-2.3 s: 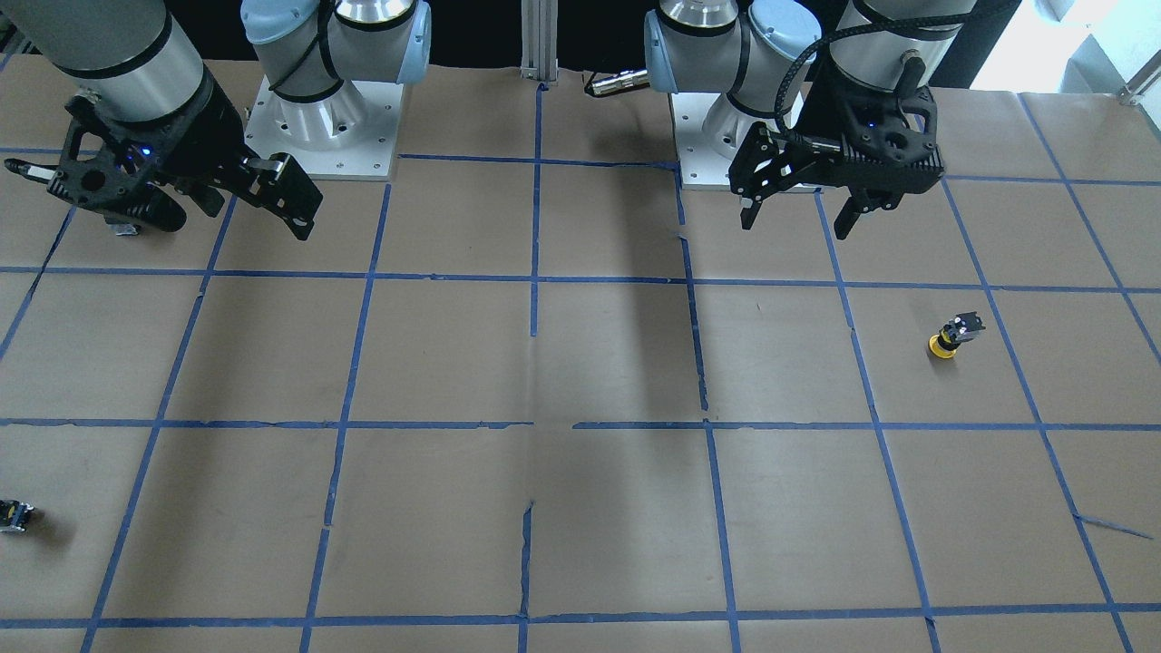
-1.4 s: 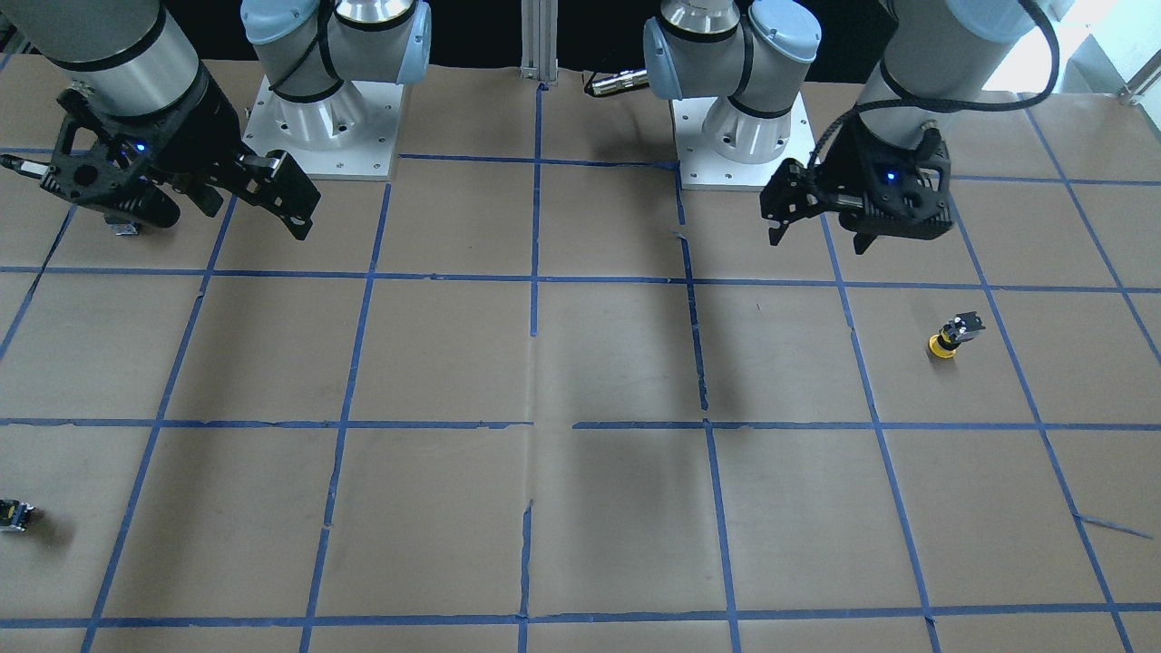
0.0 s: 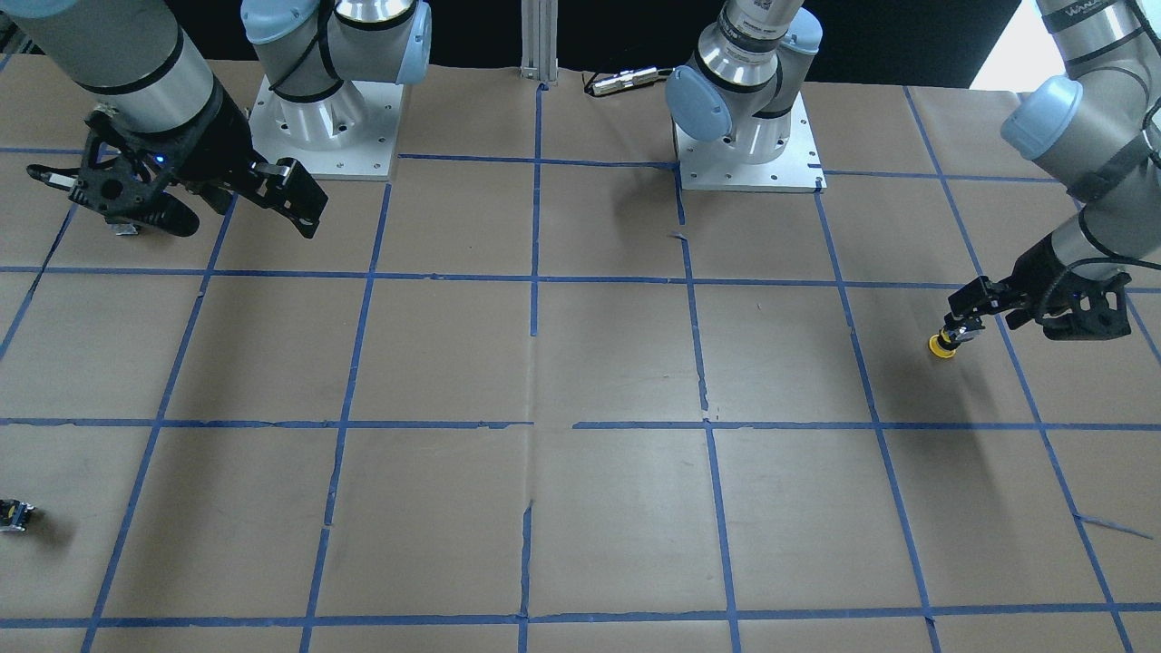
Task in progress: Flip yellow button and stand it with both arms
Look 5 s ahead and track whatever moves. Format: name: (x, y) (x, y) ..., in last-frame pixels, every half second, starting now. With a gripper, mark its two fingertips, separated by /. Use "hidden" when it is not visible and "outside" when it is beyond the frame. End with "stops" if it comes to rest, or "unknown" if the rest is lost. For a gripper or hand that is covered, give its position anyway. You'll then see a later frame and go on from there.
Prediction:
yellow push button: (954, 336) (954, 336) (954, 336) (954, 336) (954, 336) (893, 316) (824, 294) (752, 271) (660, 243) (568, 215) (547, 206)
robot's left gripper: (1004, 324)/(947, 325) (999, 327)/(945, 327) (991, 329)/(938, 330) (983, 330)/(934, 331) (968, 334)/(943, 334) (969, 348)/(945, 347) (908, 335)/(885, 327) (754, 270)/(739, 253) (621, 233)/(611, 209) (569, 220)/(564, 192) (552, 213)/(550, 183)
robot's right gripper: (309, 228)/(231, 206) (322, 212)/(246, 192) (317, 201)/(241, 182) (320, 193)/(244, 174) (321, 193)/(245, 174) (321, 194)/(245, 174) (321, 196)/(245, 176) (372, 203)/(312, 180) (415, 210)/(378, 176) (453, 189)/(428, 149) (480, 187)/(460, 146)

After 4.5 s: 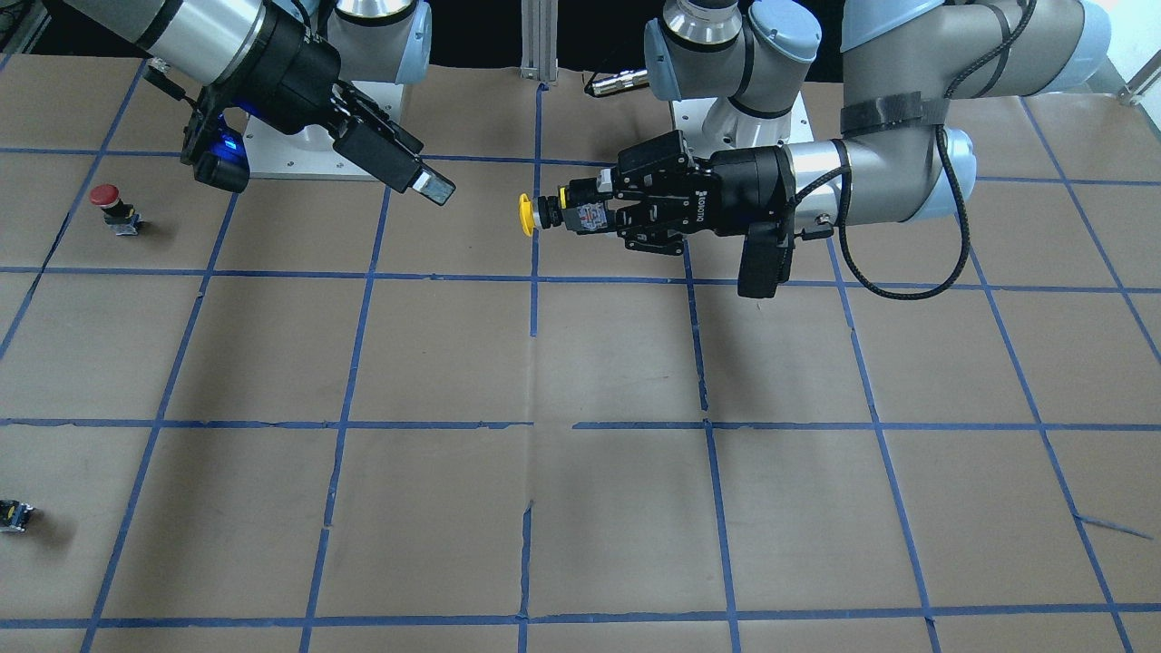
yellow push button: (564, 214) (546, 206) (543, 202) (540, 197) (537, 192) (536, 191) (535, 190) (534, 190) (491, 205) (427, 221) (313, 233)
robot's left gripper: (568, 219)/(563, 191) (552, 212)/(550, 183) (550, 210)/(548, 180) (546, 206)/(545, 175) (544, 203)/(542, 172) (544, 202)/(542, 171) (544, 201)/(542, 170) (548, 207)/(545, 161) (560, 217)/(555, 147) (580, 235)/(558, 174) (609, 259)/(559, 217)
robot's right gripper: (455, 188)/(429, 148) (481, 189)/(460, 147) (498, 227)/(483, 181) (517, 222)/(500, 176) (513, 223)/(501, 187) (508, 221)/(496, 186) (510, 211)/(503, 190) (508, 210)/(501, 189) (492, 217)/(485, 197) (409, 239)/(397, 222) (303, 248)/(280, 237)

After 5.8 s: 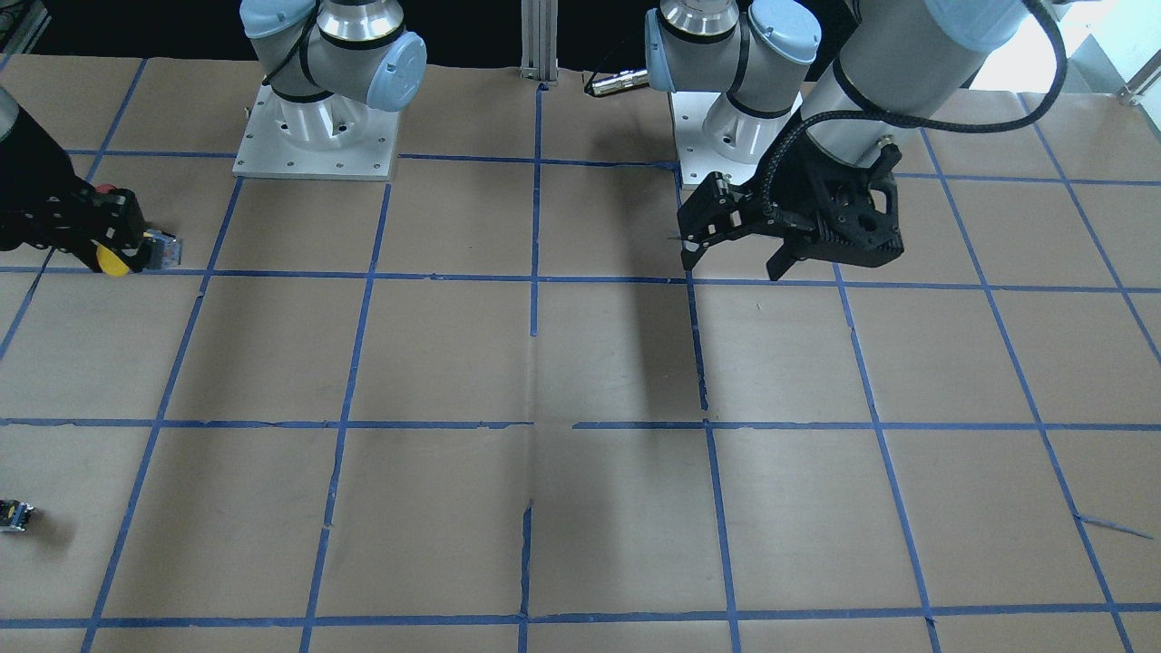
yellow push button: (142, 252) (90, 273) (44, 293) (56, 303) (66, 313) (72, 316) (78, 320) stops
robot's left gripper: (813, 262)/(729, 259) (857, 251)/(769, 258) (841, 246)/(753, 250) (831, 241)/(743, 242) stops
robot's right gripper: (105, 270)/(69, 273) (51, 288)/(11, 299) (60, 286)/(25, 302) (74, 296)/(42, 313) (76, 298)/(46, 315) (87, 303)/(59, 321) (91, 309)/(64, 327) (100, 305)/(61, 331) (83, 287)/(18, 327) (42, 265)/outside (28, 229)/outside

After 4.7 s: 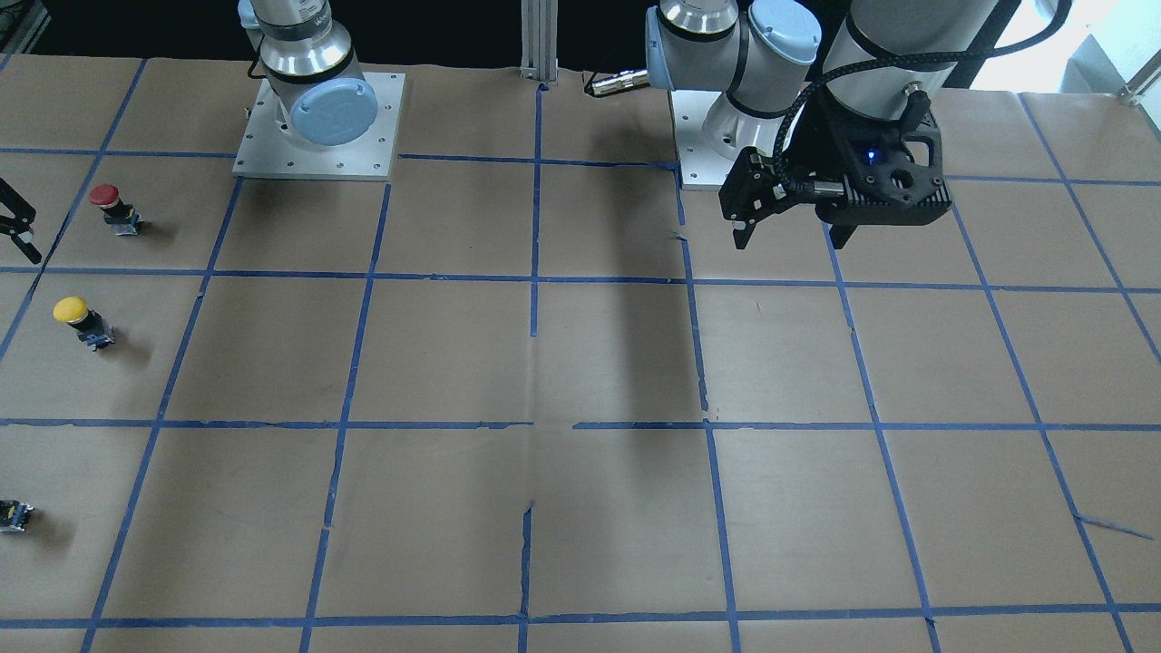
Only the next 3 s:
robot's right gripper: (37, 255)/outside (30, 217)/outside (65, 193)/(2, 180) (189, 193)/(127, 168) (306, 176)/(231, 158) (340, 175)/(260, 161) (320, 182)/(240, 164)

